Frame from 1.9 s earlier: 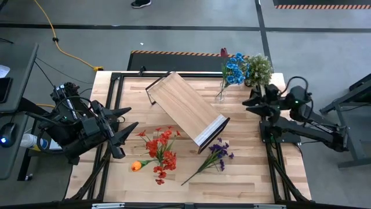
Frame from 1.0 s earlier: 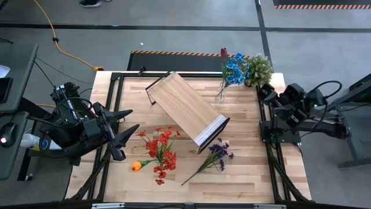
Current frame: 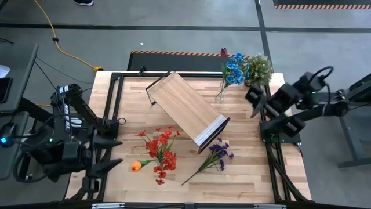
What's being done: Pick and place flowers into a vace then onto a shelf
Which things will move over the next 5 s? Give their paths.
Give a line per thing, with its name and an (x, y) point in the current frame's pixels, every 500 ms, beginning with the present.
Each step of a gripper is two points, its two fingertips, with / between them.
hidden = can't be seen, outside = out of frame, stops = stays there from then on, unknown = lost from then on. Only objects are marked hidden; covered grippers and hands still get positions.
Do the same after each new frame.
robot's right gripper: (264, 127)/(253, 118) (248, 155)/(236, 147) (223, 177)/(216, 167) (212, 183)/(208, 174) (209, 174)/(207, 165) (211, 173)/(208, 166) (207, 174)/(203, 167) (206, 176)/(203, 168) (207, 175)/(205, 167) (206, 173)/(204, 165) (206, 172)/(205, 165)

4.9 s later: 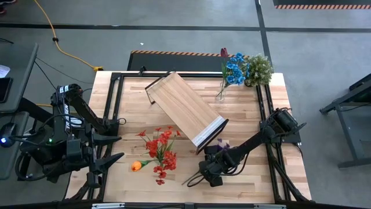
purple flower bunch: (216, 157) (221, 165) (230, 167) (239, 168) (246, 165) (247, 146) (237, 127) (229, 111) (223, 102) (222, 98) (221, 95)
robot's left gripper: (121, 138)/(123, 153) (121, 138)/(123, 153) (121, 138)/(123, 153) (121, 138)/(123, 154) (120, 135)/(120, 149) (119, 118)/(121, 130) (124, 113)/(126, 122) (128, 121)/(129, 129) (131, 118)/(133, 124) (136, 126)/(138, 132) (144, 123)/(145, 131)
robot's right gripper: (206, 172)/(205, 165) (207, 171)/(206, 170) (211, 175)/(211, 175) (221, 175)/(221, 175) (230, 166)/(230, 166) (231, 145)/(231, 145) (222, 127)/(222, 127) (215, 115)/(215, 115) (208, 108)/(208, 108) (205, 107)/(205, 107) (205, 108)/(205, 108)

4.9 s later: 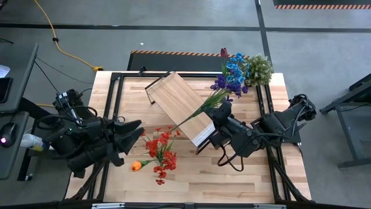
purple flower bunch: (221, 95) (224, 92) (226, 89) (223, 92) (218, 96) (212, 97) (209, 98) (208, 98) (208, 97) (208, 94) (208, 89)
robot's left gripper: (141, 122)/(143, 128) (175, 132)/(174, 140) (179, 116)/(179, 122) (174, 104)/(176, 108) (179, 113)/(182, 117) (183, 120)/(186, 124) (184, 124)/(187, 128) (185, 126)/(187, 128) (186, 127)/(186, 127) (187, 125)/(187, 126) (187, 121)/(187, 122)
robot's right gripper: (204, 108)/(204, 108) (206, 106)/(206, 106) (207, 105)/(207, 105) (206, 110)/(206, 110) (201, 114)/(201, 114) (197, 116)/(197, 116) (193, 117)/(193, 117) (192, 116)/(192, 116) (192, 116)/(192, 116) (195, 114)/(194, 113) (202, 116)/(201, 114)

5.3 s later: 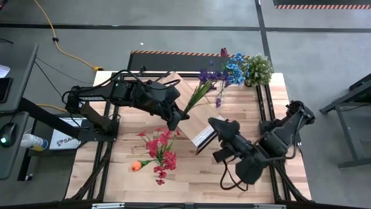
purple flower bunch: (209, 84) (211, 71) (213, 64) (214, 62) (214, 64) (213, 67) (212, 69) (210, 70) (209, 71) stops
robot's left gripper: (189, 116)/(189, 117) (196, 107)/(196, 108) (200, 102)/(200, 103) (202, 100)/(202, 101) (202, 102)/(202, 103) stops
robot's right gripper: (210, 120)/(209, 117) (221, 125)/(223, 121) (236, 118)/(240, 111) (244, 114)/(247, 106) (235, 112)/(236, 103) (227, 105)/(226, 97) (221, 102)/(219, 94) (210, 100)/(208, 93) (208, 99)/(204, 87) (201, 103)/(197, 89) (198, 104)/(194, 91)

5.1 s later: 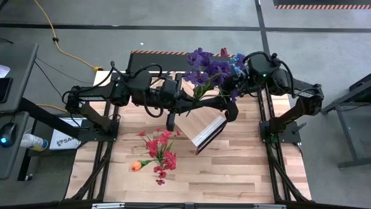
purple flower bunch: (208, 73) (208, 72) (205, 72) (201, 74) (207, 70) (215, 64) (212, 63) (209, 61) (208, 60) (208, 57) (207, 55)
robot's left gripper: (202, 103)/(202, 104) (202, 103)/(202, 104) (202, 103)/(202, 104) (202, 100)/(202, 107) (201, 102)/(200, 112) (196, 102)/(197, 113) (193, 104)/(194, 114) (186, 93)/(189, 104) (179, 82)/(183, 92) (174, 72)/(179, 81) (172, 70)/(177, 79)
robot's right gripper: (198, 103)/(194, 91) (196, 100)/(195, 96) (195, 99)/(195, 99) (194, 99)/(194, 99) (197, 95)/(197, 95) (208, 85)/(208, 85) (217, 77)/(217, 76) (217, 73)/(217, 73) (210, 74)/(210, 74) (214, 71)/(214, 70) (215, 69)/(215, 69)

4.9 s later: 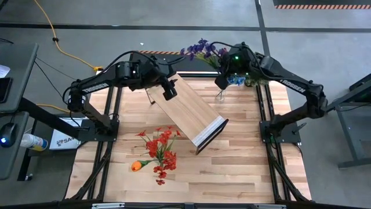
purple flower bunch: (208, 55) (207, 54) (206, 54) (206, 55) (205, 55) (207, 54) (209, 51) (211, 51) (219, 47) (232, 46) (251, 54)
robot's right gripper: (215, 69)/(215, 69) (214, 68)/(214, 68) (215, 67)/(215, 67) (213, 69)/(213, 69) (214, 69)/(214, 69) (213, 67)/(213, 67) (217, 63)/(217, 63) (215, 64)/(215, 64) (221, 65)/(221, 65) (229, 64)/(229, 64) (243, 68)/(243, 68)

